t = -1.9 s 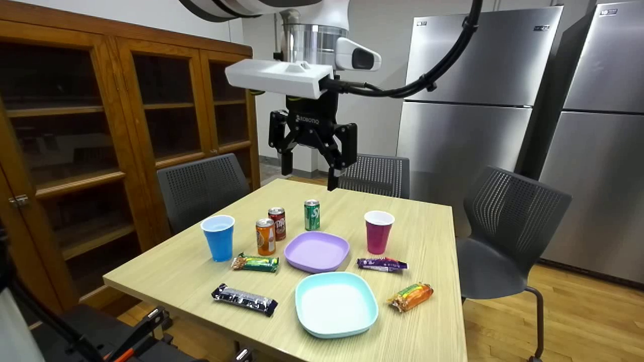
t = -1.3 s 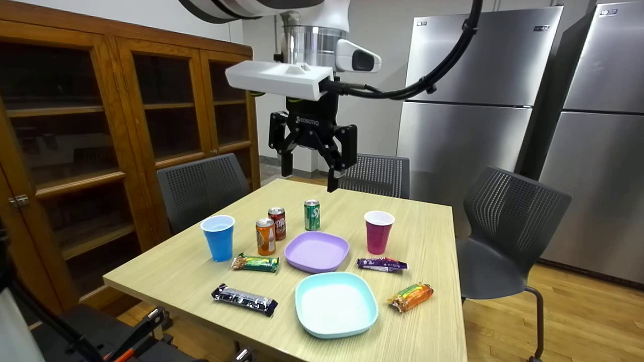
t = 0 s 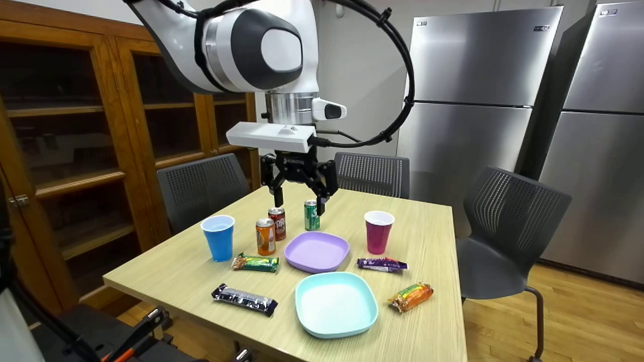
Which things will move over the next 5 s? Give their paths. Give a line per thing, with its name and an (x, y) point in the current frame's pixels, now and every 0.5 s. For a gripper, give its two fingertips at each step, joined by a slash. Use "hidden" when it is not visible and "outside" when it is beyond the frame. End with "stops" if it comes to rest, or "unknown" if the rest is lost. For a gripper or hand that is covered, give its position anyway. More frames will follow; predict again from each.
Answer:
gripper: (321, 213)/(281, 207) (304, 213)/(267, 209) (298, 210)/(261, 208) (298, 211)/(261, 208) (288, 215)/(253, 212) (274, 231)/(240, 228) (273, 247)/(240, 242) (267, 254)/(239, 246) (268, 260)/(245, 250) (267, 264)/(248, 252) (270, 263)/(254, 250)

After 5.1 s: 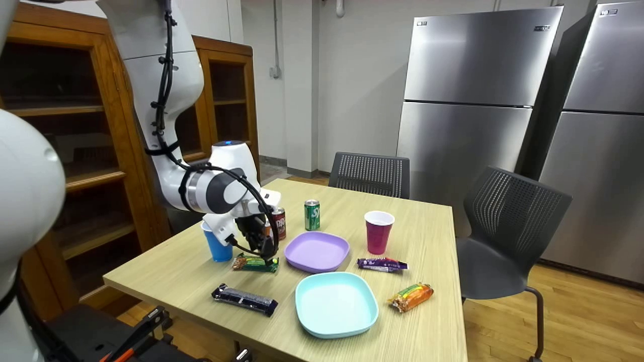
green snack bar: (256, 263) (256, 263) (256, 263) (256, 264) (256, 262) (265, 260) (284, 262) (310, 267) (331, 277) (335, 282) (333, 285)
gripper: (270, 263)/(254, 250) (269, 266)/(254, 253) (268, 269)/(254, 257) (264, 267)/(258, 262) (262, 267)/(257, 261) (270, 264)/(265, 257) (293, 268)/(288, 260) (317, 273)/(312, 265) (343, 284)/(338, 275) (340, 291)/(335, 283) (344, 291)/(333, 277)

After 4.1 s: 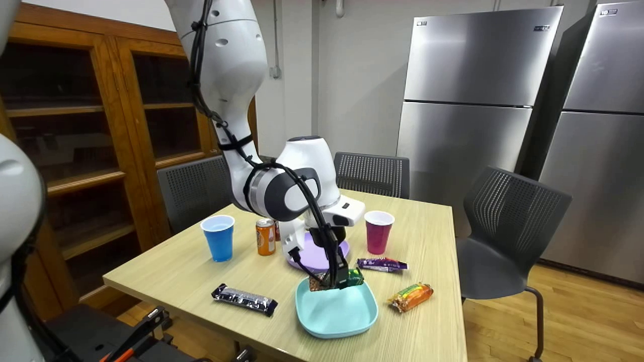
gripper: (344, 287)/(338, 279) (340, 292)/(334, 284) (348, 287)/(334, 270) (364, 262)/(344, 245) (366, 260)/(346, 244) (379, 273)/(359, 254) (388, 287)/(369, 267) (401, 296)/(381, 275) (414, 302)/(393, 281) (415, 304)/(399, 287) (417, 295)/(408, 286)

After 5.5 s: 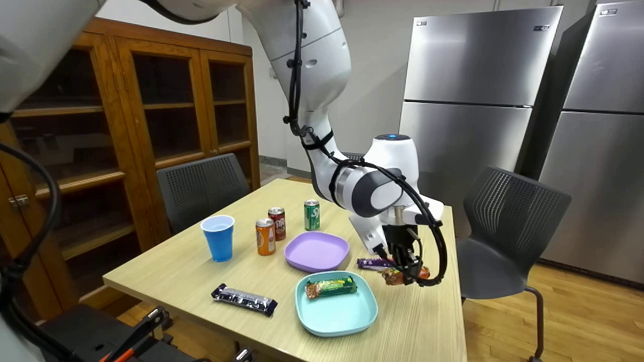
orange snack bar: (406, 276) (373, 281) (340, 286) (332, 288) (331, 294) (330, 300) (330, 306) stops
gripper: (408, 284)/(400, 274) (376, 289)/(369, 279) (344, 294)/(338, 284) (332, 295)/(329, 285) (331, 305)/(329, 294) (344, 295)/(341, 272) (369, 273)/(366, 249) (386, 267)/(383, 244) (390, 275)/(386, 253) (391, 276)/(386, 255) (392, 278)/(387, 259)

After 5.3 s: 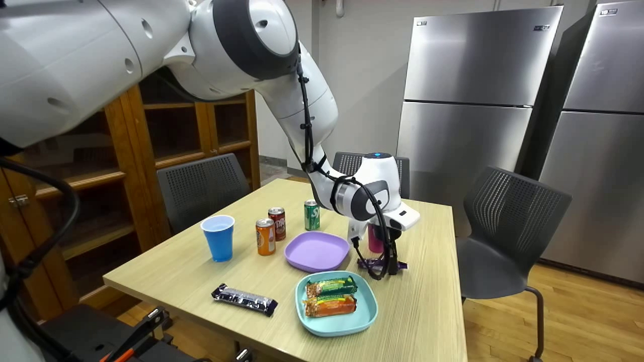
purple protein bar: (382, 264) (384, 266) (384, 264) (372, 269) (353, 286) (344, 285) (336, 284) (335, 284) (340, 291) stops
gripper: (394, 276)/(391, 264) (397, 275)/(395, 269) (397, 274)/(396, 269) (385, 279)/(384, 274) (367, 296)/(367, 291) (350, 305)/(350, 300) (346, 297)/(345, 292) (349, 293)/(348, 289) (353, 299)/(351, 289) (354, 292)/(350, 270) (339, 288)/(333, 265)

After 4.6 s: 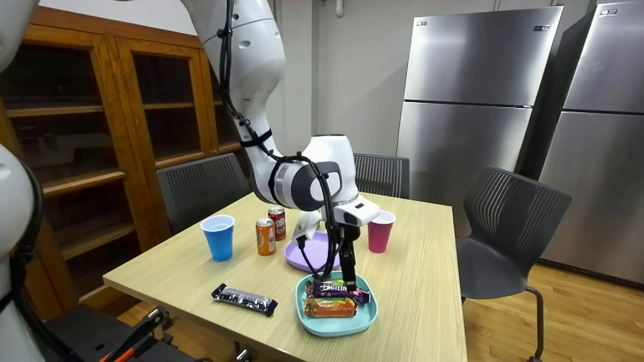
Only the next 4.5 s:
black and silver snack bar: (245, 300) (245, 300) (245, 300) (245, 300) (245, 300) (245, 300) (245, 300) (245, 300) (245, 299) (248, 283)
gripper: (353, 290)/(349, 268) (333, 287)/(327, 265) (304, 284)/(294, 261) (305, 288)/(295, 265) (291, 290)/(279, 269) (271, 293)/(261, 272) (252, 298)/(248, 276) (240, 307)/(239, 283) (244, 309)/(243, 288) (245, 290)/(245, 283)

